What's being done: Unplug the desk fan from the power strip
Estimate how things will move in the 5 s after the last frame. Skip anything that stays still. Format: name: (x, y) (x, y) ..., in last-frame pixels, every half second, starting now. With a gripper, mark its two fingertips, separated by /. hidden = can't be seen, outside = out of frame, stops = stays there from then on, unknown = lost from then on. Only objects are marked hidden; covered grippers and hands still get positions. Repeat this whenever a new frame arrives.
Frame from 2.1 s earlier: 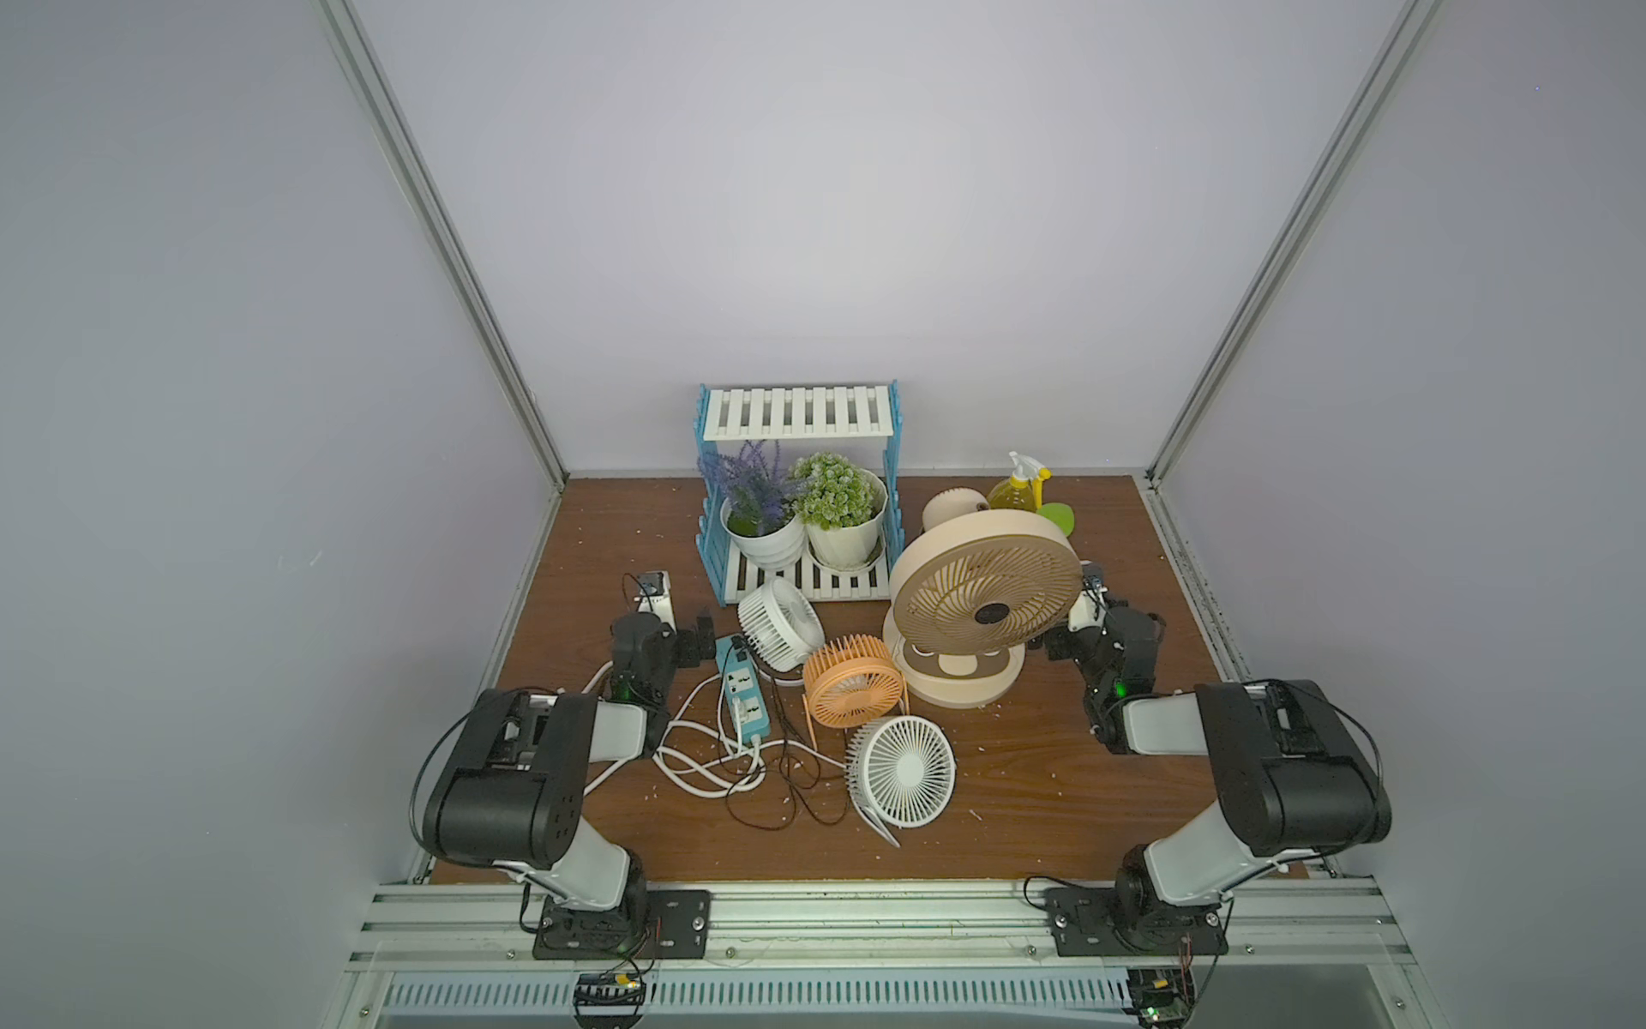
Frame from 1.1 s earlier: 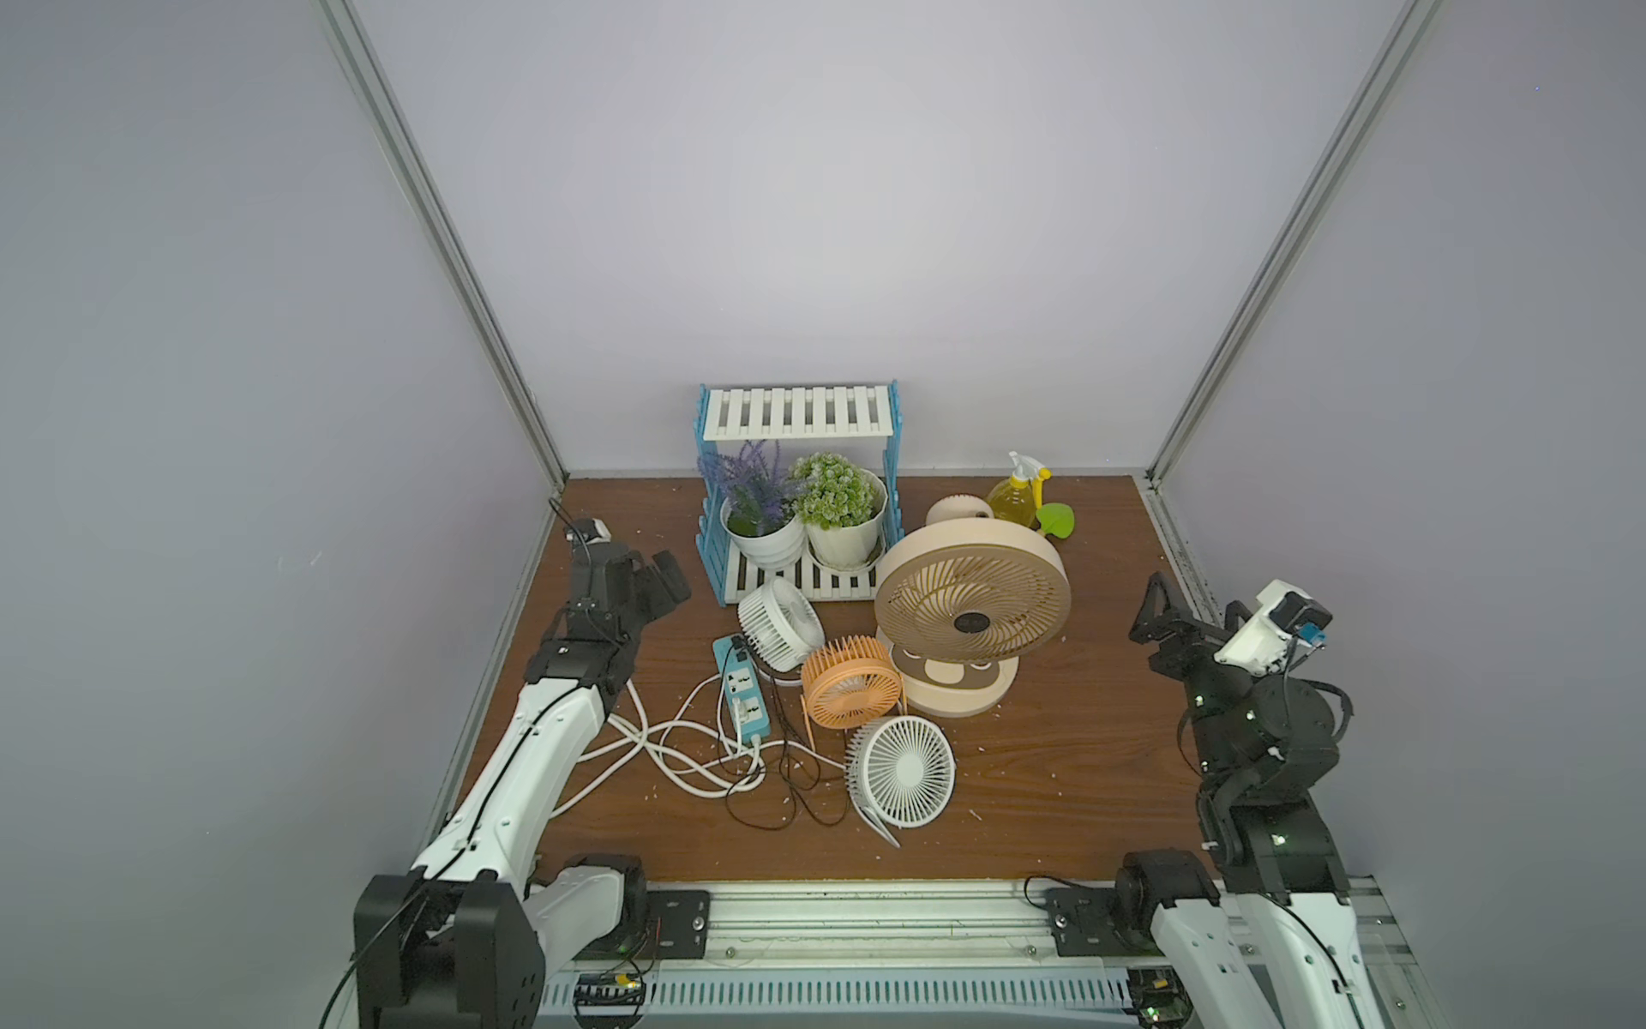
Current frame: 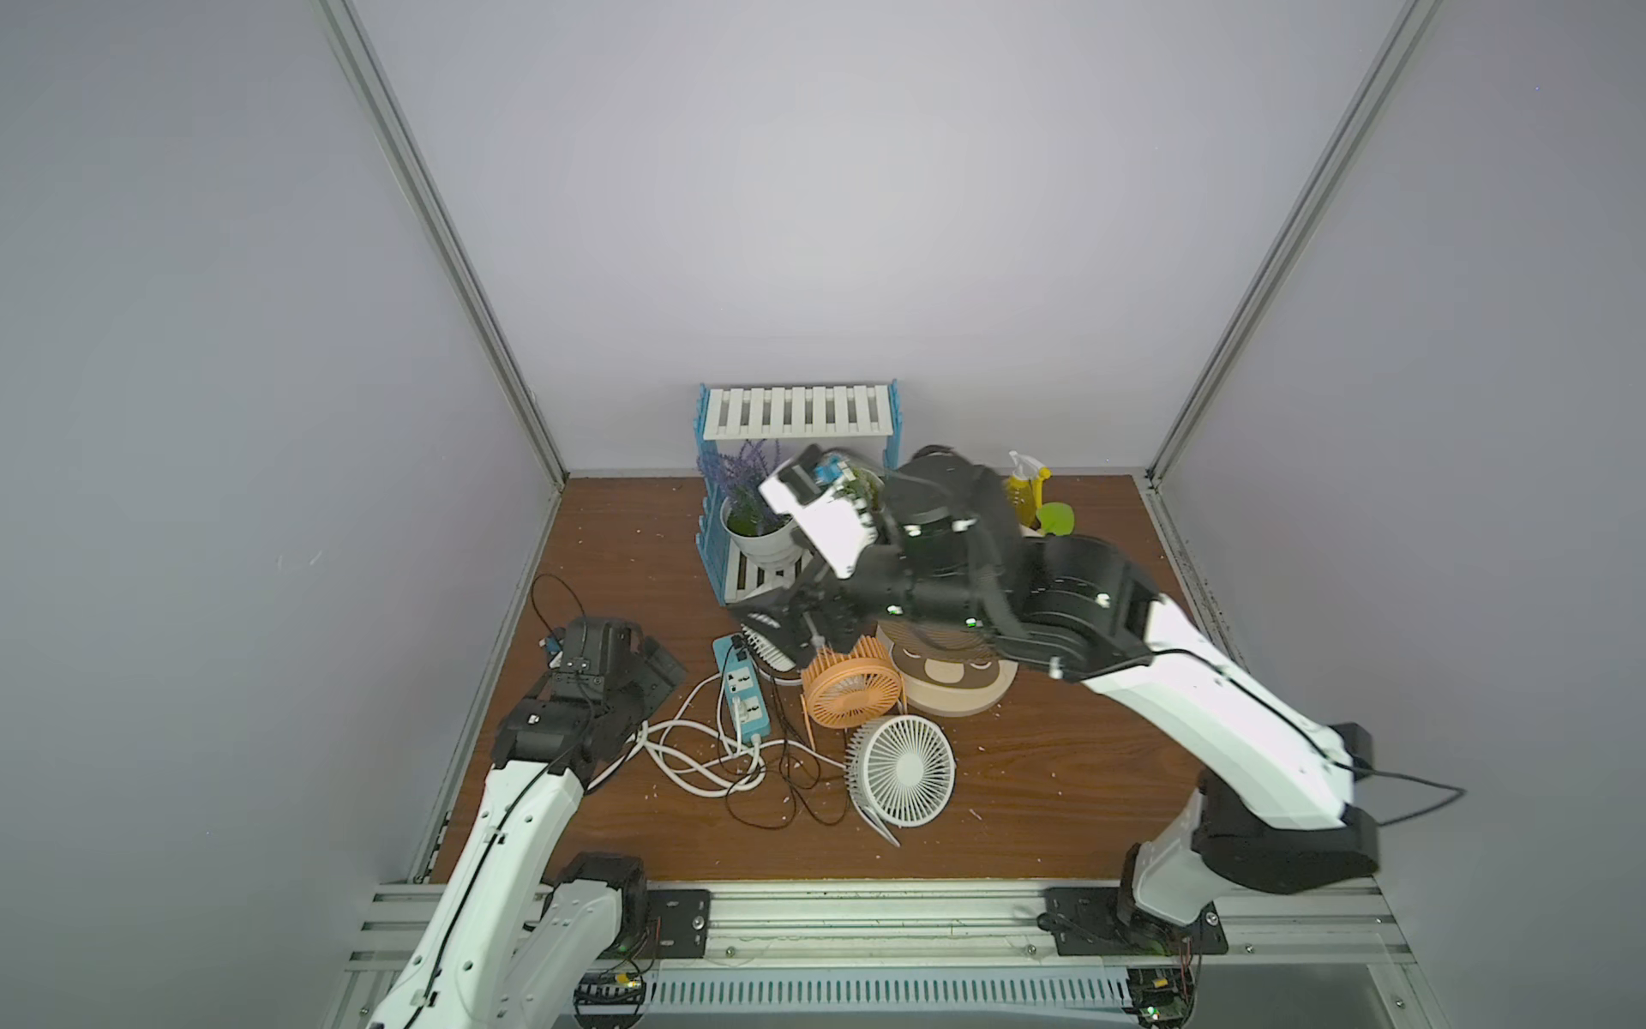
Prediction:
left gripper: (656, 646)/(679, 674) (666, 695)/(674, 718) (676, 710)/(676, 733) (679, 703)/(677, 726) (682, 695)/(678, 718) (686, 695)/(680, 719) (698, 724)/(686, 749) (710, 736)/(694, 761) (712, 738)/(697, 767) (717, 736)/(702, 764) (722, 729)/(708, 757)
right gripper: (733, 610)/(766, 656) (674, 692)/(702, 725) (702, 695)/(730, 723) (703, 695)/(732, 722) (704, 695)/(734, 721) (706, 698)/(736, 724) (710, 717)/(741, 741) stops

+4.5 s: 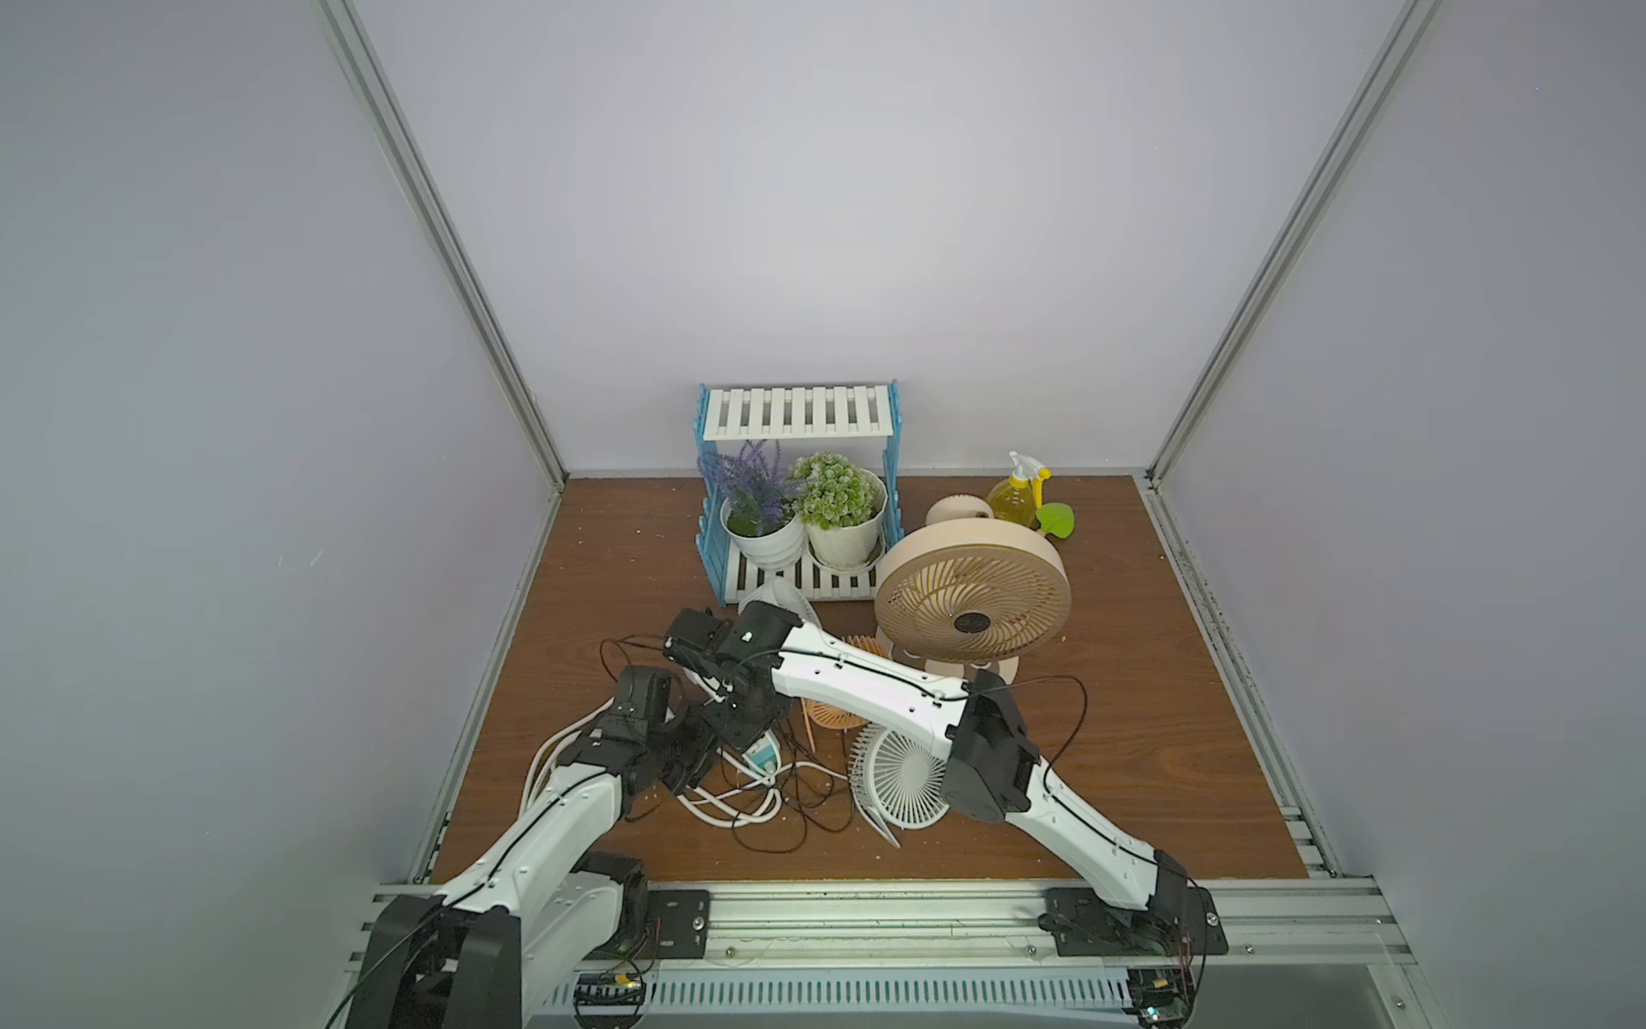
left gripper: (717, 736)/(702, 764) (722, 729)/(708, 757) (721, 721)/(709, 749) (698, 710)/(693, 737) (676, 699)/(677, 725) (700, 721)/(691, 747) (724, 746)/(707, 771) (737, 741)/(720, 769) (736, 710)/(731, 737) (736, 693)/(740, 719) (738, 688)/(745, 716)
right gripper: (715, 728)/(746, 749) (716, 724)/(747, 744) (719, 717)/(750, 738) (727, 698)/(756, 722) (734, 680)/(763, 706) (758, 706)/(784, 730) (769, 719)/(795, 742) (772, 715)/(796, 738) (779, 705)/(800, 726) (754, 717)/(778, 734) (751, 718)/(777, 734)

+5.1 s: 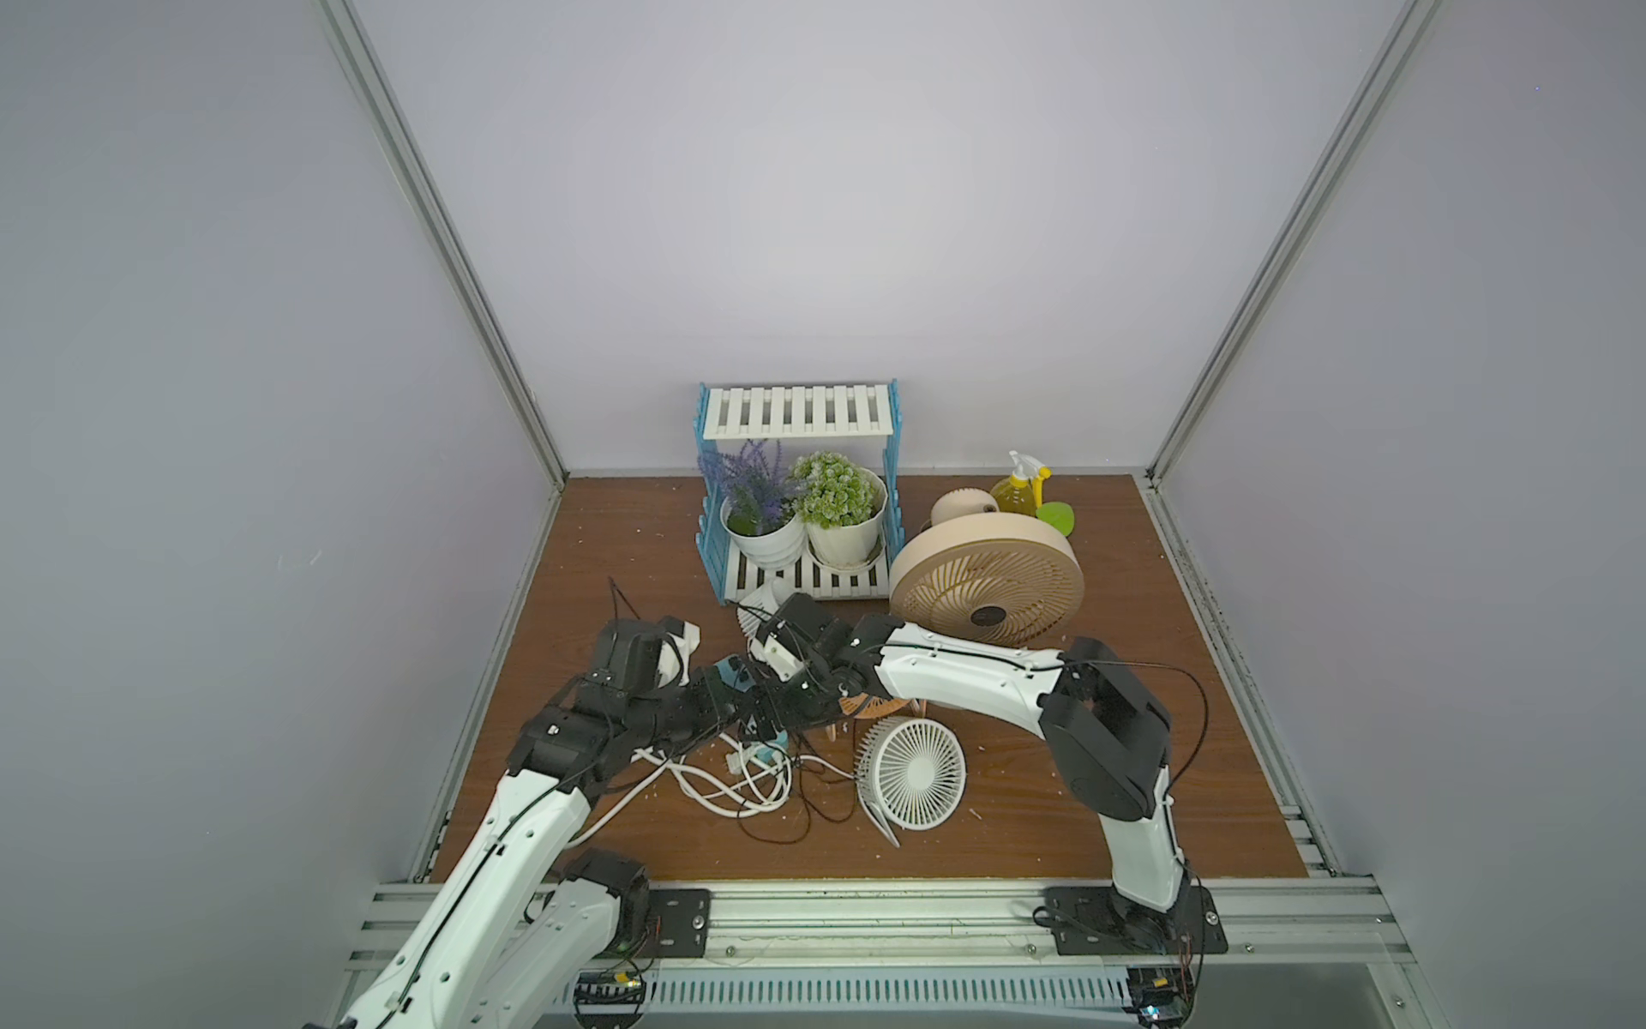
left gripper: (738, 687)/(746, 715) (749, 687)/(754, 715) (749, 687)/(756, 715) (745, 688)/(752, 716) (741, 689)/(746, 718) (746, 731)/(735, 759) (751, 751)/(731, 779) (756, 738)/(738, 767) (760, 740)/(741, 768) (753, 744)/(733, 772) (691, 724)/(679, 749)

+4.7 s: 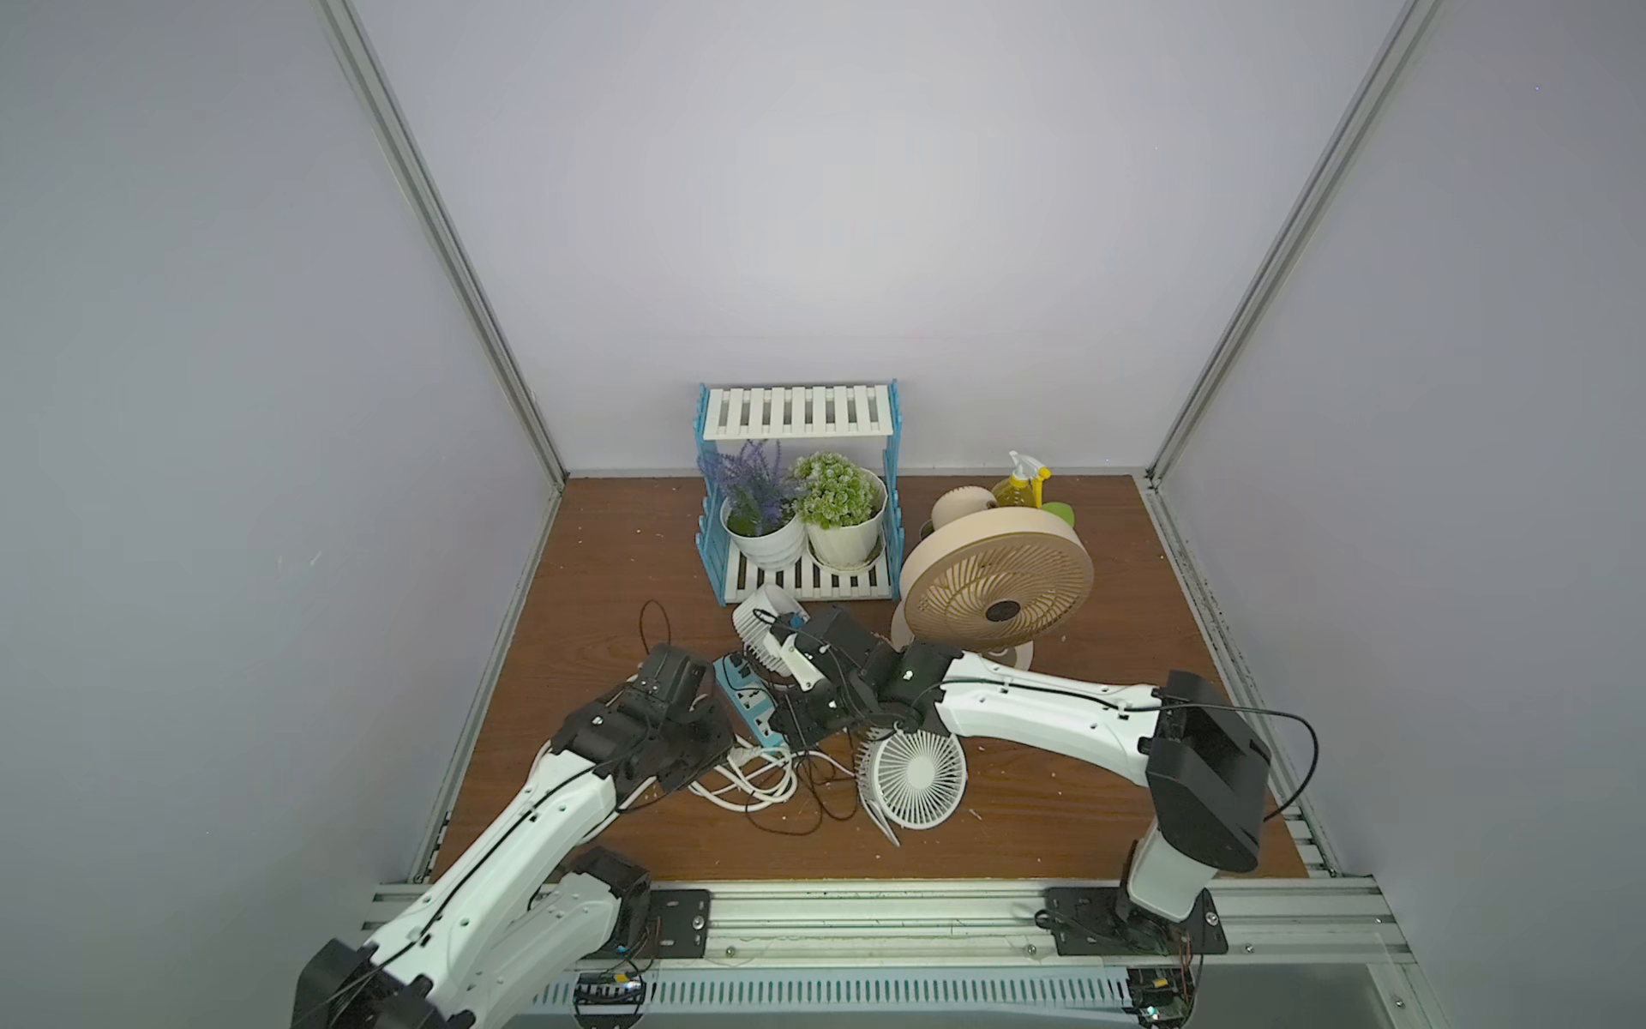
blue power strip: (751, 705) (751, 705) (746, 703) (743, 702) (743, 702) (743, 702) (743, 702) (742, 701) (730, 666) (723, 648) (723, 648)
white power cord: (694, 767) (684, 767) (660, 754) (646, 746) (649, 750) (653, 753) (653, 750) (650, 746) (633, 713) stops
black fan cable with plug: (800, 774) (800, 774) (800, 774) (800, 774) (800, 774) (800, 774) (800, 774) (800, 774) (787, 746) (779, 733) (779, 733)
left gripper: (736, 733)/(717, 761) (661, 718)/(653, 741) (627, 665)/(620, 688) (620, 628)/(614, 651) (658, 635)/(653, 659) (696, 639)/(684, 670) (714, 618)/(689, 661) (696, 618)/(675, 654) (653, 561)/(648, 589) (676, 569)/(671, 592) (655, 580)/(654, 603)
right gripper: (777, 728)/(800, 749) (784, 720)/(808, 743) (776, 748)/(801, 772) (770, 759)/(795, 785) (767, 733)/(792, 758) (769, 698)/(792, 723) (771, 683)/(794, 708) (774, 677)/(797, 702) (779, 679)/(802, 705) (792, 677)/(815, 700) (742, 688)/(765, 713)

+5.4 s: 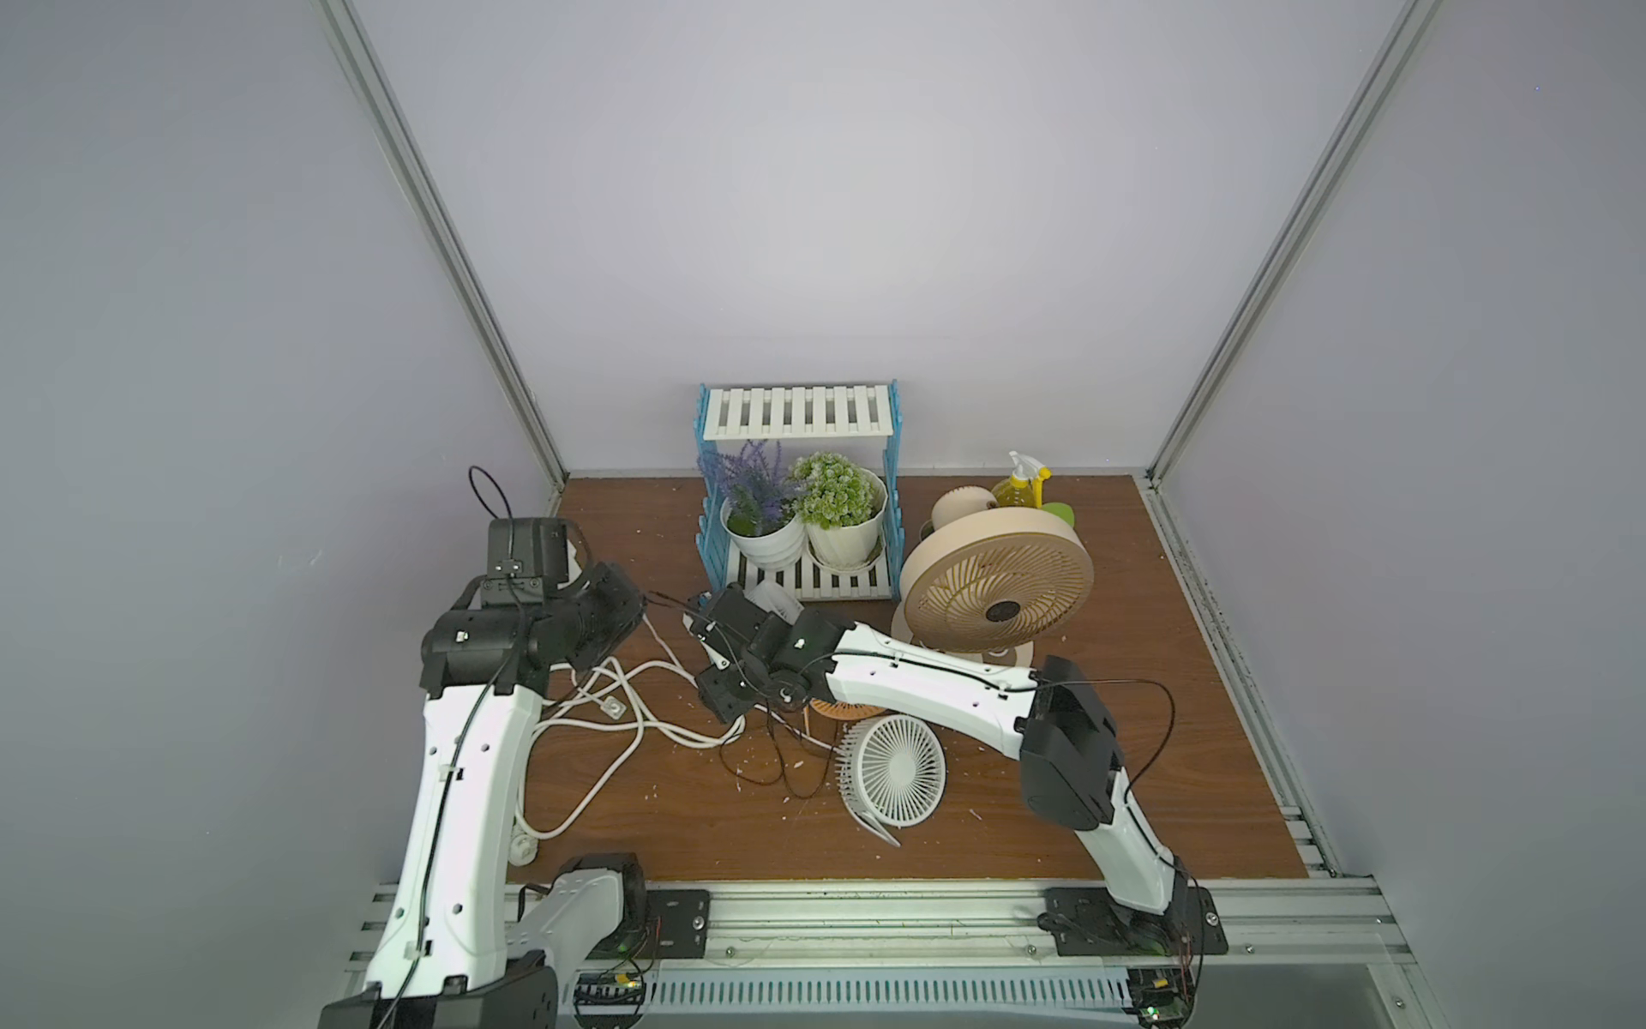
blue power strip: (723, 648) (723, 648) (723, 649) (728, 663) (741, 692) stops
white power cord: (625, 702) (625, 701) (625, 701) (633, 718) (653, 756) stops
black fan cable with plug: (779, 733) (779, 733) (779, 733) (784, 740) (795, 759) stops
left gripper: (638, 589)/(640, 612) (641, 543)/(642, 572) (646, 519)/(665, 551) (642, 533)/(665, 566) (658, 574)/(682, 604) (651, 589)/(664, 612) (669, 615)/(656, 648) (641, 620)/(625, 654) (645, 626)/(630, 659) (682, 646)/(669, 677) (764, 679)/(738, 713)
right gripper: (702, 697)/(725, 723) (717, 717)/(740, 741) (715, 726)/(739, 746) (729, 730)/(755, 748) (764, 749)/(790, 767) (733, 687)/(761, 713) (697, 678)/(725, 704) (716, 731)/(743, 755) (757, 727)/(780, 748) (792, 674)/(810, 692) (810, 666)/(826, 684)

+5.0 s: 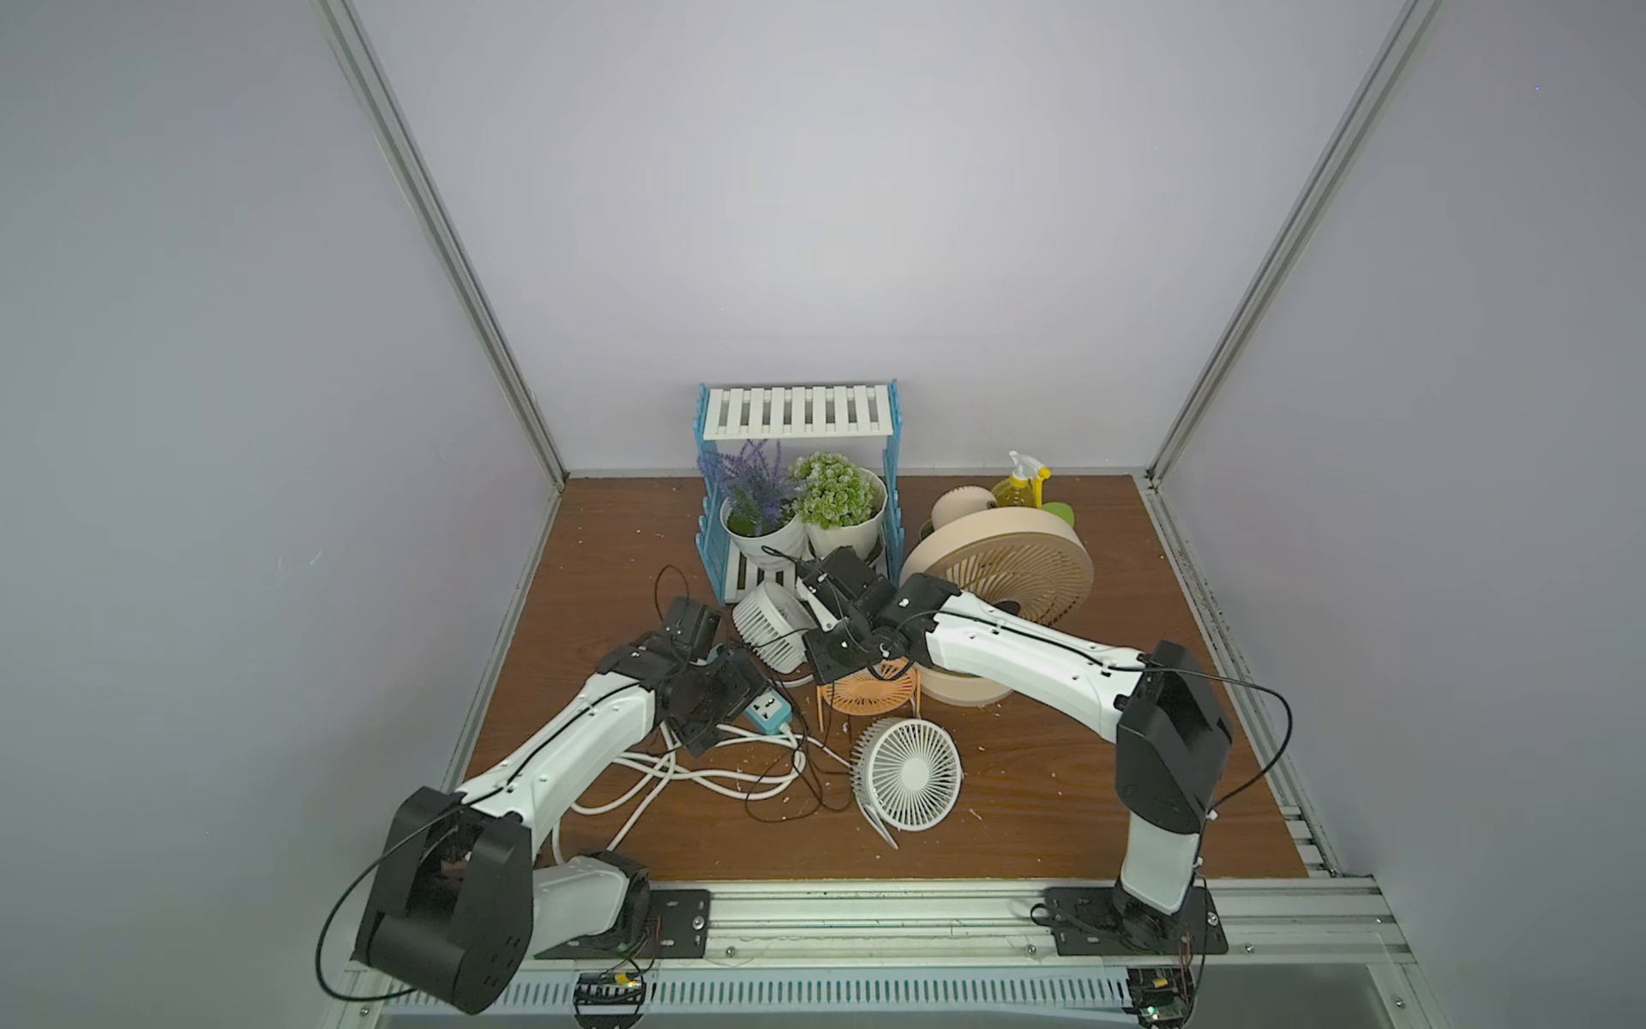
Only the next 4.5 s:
blue power strip: (746, 692) (746, 692) (746, 692) (743, 701) (733, 724) (726, 738) stops
small orange fan: (869, 671) (870, 671) (873, 672) (897, 687) (926, 707) stops
round white fan with stand: (905, 774) (905, 774) (905, 774) (916, 784) (931, 797) stops
white power cord: (658, 756) (658, 756) (658, 756) (658, 766) (657, 785) stops
left gripper: (764, 679)/(738, 713) (773, 674)/(744, 707) (778, 675)/(745, 708) (770, 688)/(735, 721) (760, 717)/(720, 750) (742, 721)/(708, 750) (712, 684)/(697, 710) (689, 684)/(671, 723) (672, 689)/(654, 734) (665, 697)/(647, 741)
right gripper: (810, 666)/(826, 684) (815, 661)/(831, 679) (817, 662)/(832, 680) (832, 666)/(847, 685) (844, 660)/(859, 681) (810, 654)/(827, 674) (746, 661)/(766, 682) (705, 674)/(728, 697) (700, 680)/(724, 703) (704, 696)/(727, 719)

